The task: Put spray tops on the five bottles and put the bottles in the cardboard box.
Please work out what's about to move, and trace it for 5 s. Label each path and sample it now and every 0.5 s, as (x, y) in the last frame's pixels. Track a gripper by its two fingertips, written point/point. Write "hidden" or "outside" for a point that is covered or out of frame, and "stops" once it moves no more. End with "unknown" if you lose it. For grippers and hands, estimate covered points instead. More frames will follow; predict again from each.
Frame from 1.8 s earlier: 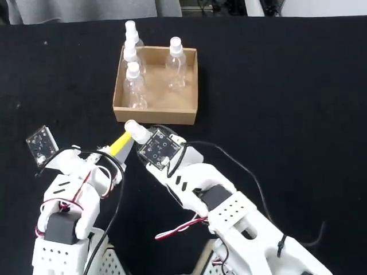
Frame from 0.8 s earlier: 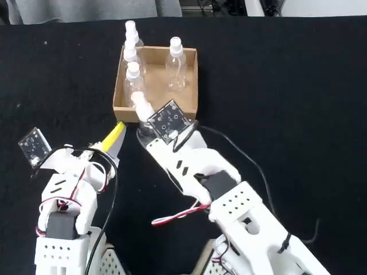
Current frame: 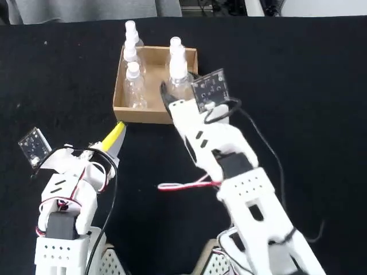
clear spray bottle: (180, 81) (177, 75) (177, 71) (179, 74) (181, 82) (181, 81) (181, 81) (183, 80) (187, 81) stops
right gripper: (163, 81)/(188, 72) (160, 74)/(185, 68) (161, 70)/(185, 65) (165, 73)/(187, 69) (167, 80)/(189, 75) (168, 79)/(189, 74) (169, 78)/(190, 72) (171, 77)/(192, 70) (173, 79)/(196, 74) (174, 84)/(197, 78) (173, 87)/(200, 79)

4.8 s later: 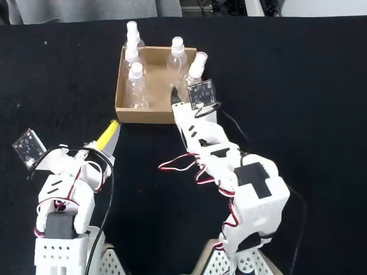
right gripper: (174, 87)/(198, 80) (171, 88)/(204, 79) (171, 89)/(209, 79) (169, 93)/(209, 82) (166, 99)/(208, 86) (167, 104)/(211, 88) (169, 104)/(198, 93) (170, 103)/(182, 98) (178, 101)/(187, 97) (188, 100)/(197, 95) (198, 98)/(207, 93)

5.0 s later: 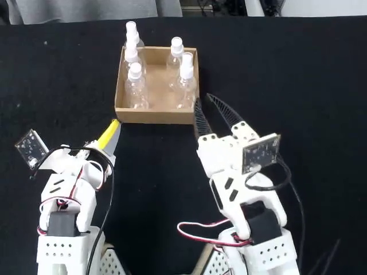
left gripper: (115, 120)/(120, 123) (116, 120)/(121, 124) (116, 120)/(121, 124) (116, 120)/(121, 124) (116, 120)/(121, 124) (116, 120)/(121, 124) (116, 122)/(121, 126) (111, 123)/(116, 126) (92, 132)/(95, 133) (89, 149)/(92, 150) (83, 160)/(87, 162)
right gripper: (198, 98)/(207, 93) (220, 103)/(230, 101) (232, 116)/(243, 113) (241, 126)/(252, 125) (235, 145)/(247, 144) (228, 164)/(240, 163) (227, 175)/(238, 174) (227, 178)/(238, 177) (228, 183)/(238, 182) (228, 187)/(236, 186) (228, 187)/(236, 186)

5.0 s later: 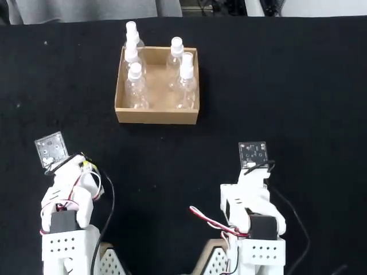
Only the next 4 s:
left gripper: (83, 160)/(87, 162) (83, 167)/(86, 168) (83, 174)/(86, 175) (83, 177)/(86, 178) (85, 171)/(88, 172) (84, 167)/(87, 168) stops

